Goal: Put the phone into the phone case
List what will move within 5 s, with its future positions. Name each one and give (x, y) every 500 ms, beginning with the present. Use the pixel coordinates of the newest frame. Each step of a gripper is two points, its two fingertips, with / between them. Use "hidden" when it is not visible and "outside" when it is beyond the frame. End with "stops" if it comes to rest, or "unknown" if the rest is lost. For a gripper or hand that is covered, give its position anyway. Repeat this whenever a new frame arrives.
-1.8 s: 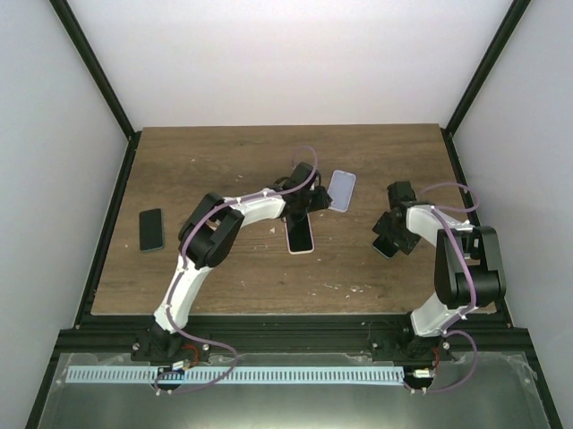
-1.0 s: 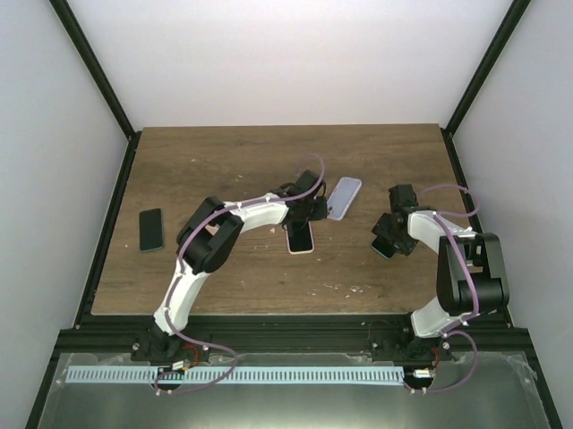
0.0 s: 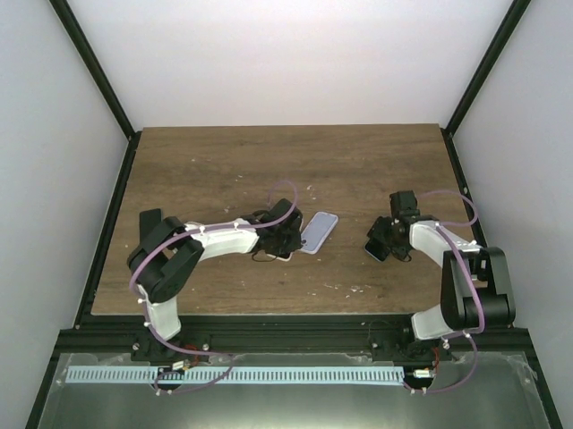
black phone with blue edge: (384, 240) (380, 242) (375, 245) (367, 244) (351, 237) (331, 226) (323, 226) (323, 231) stops
robot's left gripper: (294, 243)/(294, 243) (302, 257)/(308, 255) (299, 253)/(316, 251) (302, 249)/(318, 248) (298, 253)/(317, 248) (267, 238)/(291, 230) (261, 238)/(285, 231) (264, 242)/(287, 235) (268, 244)/(289, 237) (272, 243)/(292, 237) (286, 235)/(300, 230)
robot's right gripper: (372, 234)/(392, 248) (369, 235)/(389, 248) (363, 240)/(384, 252) (355, 243)/(376, 254) (341, 234)/(362, 243) (317, 225)/(339, 230) (309, 227)/(330, 231) (311, 231)/(332, 235) (312, 235)/(334, 239) (312, 234)/(335, 239) (315, 228)/(338, 232)

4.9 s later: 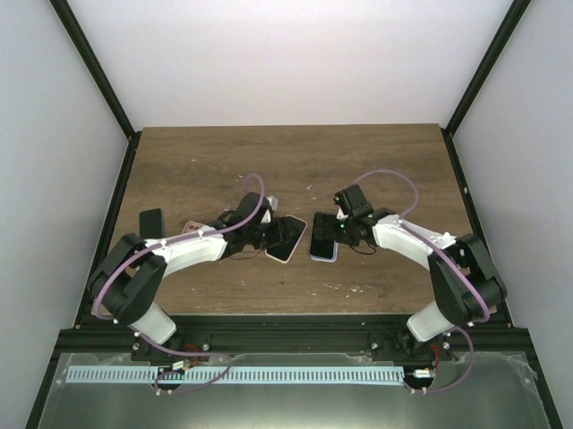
robot's left gripper: (284, 236)/(298, 231) (303, 235)/(314, 231) (311, 235)/(317, 234) (316, 234)/(319, 233) (316, 234)/(323, 233) (313, 234)/(322, 232) (318, 232)/(320, 231) (320, 231)/(322, 230) (316, 238)/(318, 237) (310, 243)/(317, 240) (316, 234)/(318, 233)
robot's right gripper: (314, 230)/(337, 235) (331, 235)/(345, 239) (331, 235)/(341, 237) (331, 239)/(340, 241) (333, 237)/(341, 240) stops

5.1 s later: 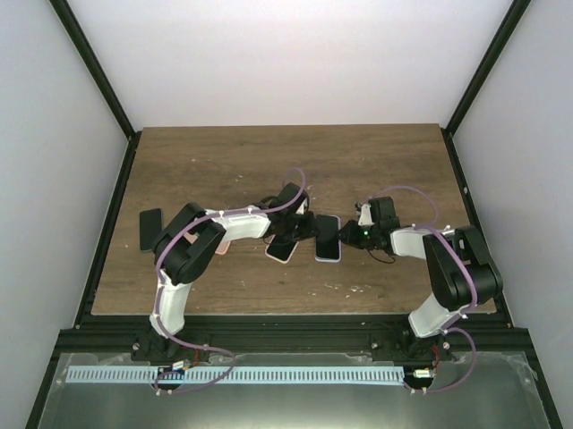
lavender phone case: (328, 238) (327, 237) (327, 236) (327, 235) (327, 236) (330, 242) (330, 246) (326, 246) (323, 244) (322, 241) (317, 231)
black phone with blue edge: (328, 237) (327, 236) (327, 236) (327, 235) (327, 236) (330, 242) (330, 245) (326, 245) (323, 244) (322, 241) (317, 231)
robot's left gripper: (316, 233)/(319, 232) (314, 234)/(321, 232) (313, 232)/(318, 231) (317, 230)/(318, 230) (315, 231)/(316, 231) (317, 242)/(320, 241) (318, 246)/(320, 245) (314, 248)/(315, 247) (310, 249)/(311, 248) (309, 250)/(312, 250) (290, 227)/(301, 221)
robot's right gripper: (336, 235)/(339, 236) (336, 233)/(339, 234) (337, 233)/(340, 234) (336, 232)/(339, 233) (334, 231)/(337, 232) (335, 234)/(341, 238) (333, 236)/(341, 239) (330, 235)/(337, 239) (323, 239)/(328, 243) (326, 247)/(328, 248) (321, 234)/(322, 235)

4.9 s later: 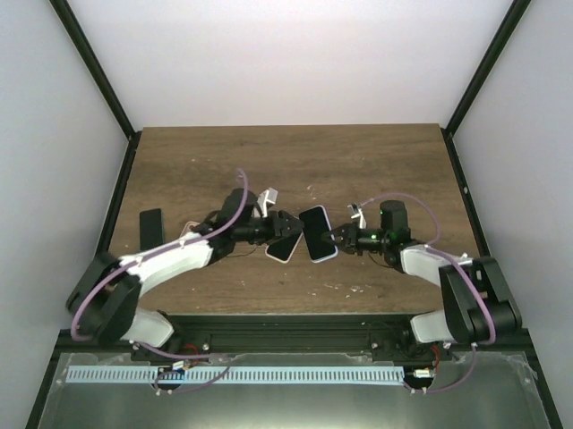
lavender phone case: (318, 234) (310, 223) (307, 223) (307, 226) (307, 227) (306, 221) (306, 205) (308, 200) (309, 208) (308, 220) (309, 227)
black phone with blue edge: (318, 233) (310, 223) (307, 223) (307, 226) (307, 227) (306, 221) (306, 205) (308, 200) (309, 208) (308, 220) (309, 227)
robot's left gripper: (293, 230)/(303, 225) (292, 218)/(299, 214) (292, 214)/(293, 212) (292, 214)/(292, 214) (291, 216)/(292, 214) (293, 215)/(294, 214) (294, 228)/(295, 221) (300, 227)/(300, 226) (298, 233)/(300, 230) (297, 226)/(298, 224) (292, 232)/(301, 225)
robot's right gripper: (322, 237)/(323, 238) (314, 227)/(313, 227) (315, 227)/(315, 228) (315, 230)/(313, 232) (313, 232)/(312, 233) (312, 230)/(312, 230) (312, 208)/(311, 209) (313, 203)/(313, 205) (313, 210)/(313, 212) (313, 225)/(313, 226) (312, 232)/(313, 233)

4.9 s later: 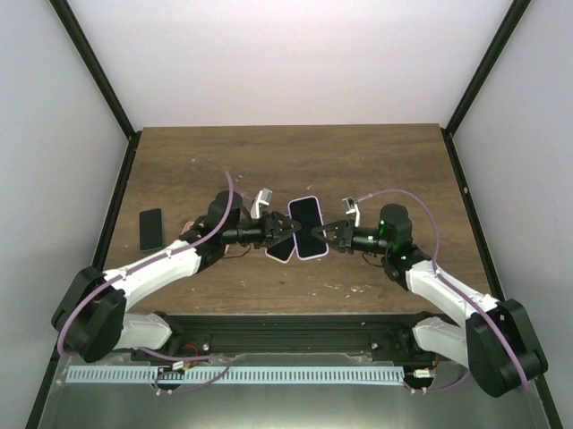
lavender phone case: (308, 228) (318, 225) (325, 237) stops
black phone with blue edge: (308, 228) (318, 225) (325, 237) stops
black phone with green edge: (151, 230) (151, 230) (151, 230) (151, 230) (151, 230) (151, 230) (153, 229) (160, 225) (168, 221) stops
robot's left gripper: (295, 231)/(301, 226) (256, 228)/(279, 215) (202, 249)/(219, 230) (186, 253)/(199, 235) (146, 224)/(167, 200) (126, 241)/(146, 218) (135, 238)/(154, 215) (162, 228)/(179, 206) (147, 231)/(162, 208) (149, 215)/(167, 197) (143, 219)/(162, 200)
robot's right gripper: (312, 232)/(313, 233) (323, 228)/(325, 229) (327, 237)/(330, 240) (326, 229)/(341, 240) (327, 218)/(345, 228) (326, 219)/(341, 227) (324, 222)/(339, 229) (325, 219)/(340, 225) (326, 218)/(341, 224) (298, 224)/(312, 224) (271, 220)/(284, 219)

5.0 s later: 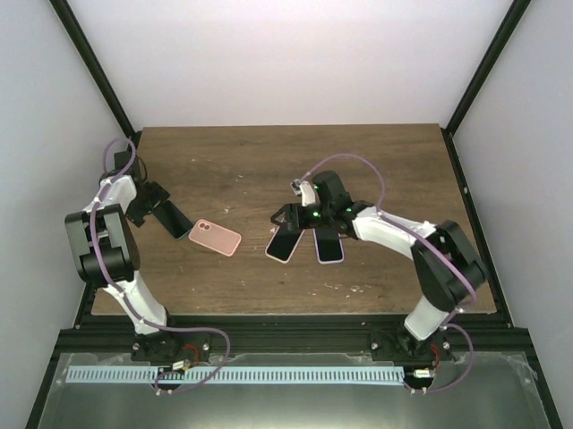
salmon pink phone case: (215, 238) (216, 238) (217, 238) (220, 239) (220, 239) (221, 239) (228, 238) (238, 236) stops
black phone with green edge: (172, 219) (173, 219) (175, 218) (184, 212) (184, 212) (184, 213) (184, 223) (199, 236) stops
robot's left gripper: (143, 219)/(162, 200) (155, 226)/(173, 208) (165, 227)/(181, 207) (187, 216)/(205, 199) (166, 187)/(187, 174) (170, 195)/(190, 183) (170, 217)/(191, 205) (188, 239)/(212, 226) (189, 242)/(214, 232) (190, 239)/(215, 231) (191, 236)/(213, 231)
robot's right gripper: (271, 220)/(284, 219) (242, 231)/(254, 228) (238, 235)/(250, 232) (230, 230)/(240, 225) (232, 238)/(241, 233) (235, 237)/(241, 233) (250, 240)/(253, 238) (265, 238)/(265, 238) (263, 240)/(266, 240) (256, 246)/(263, 245) (256, 242)/(266, 240)

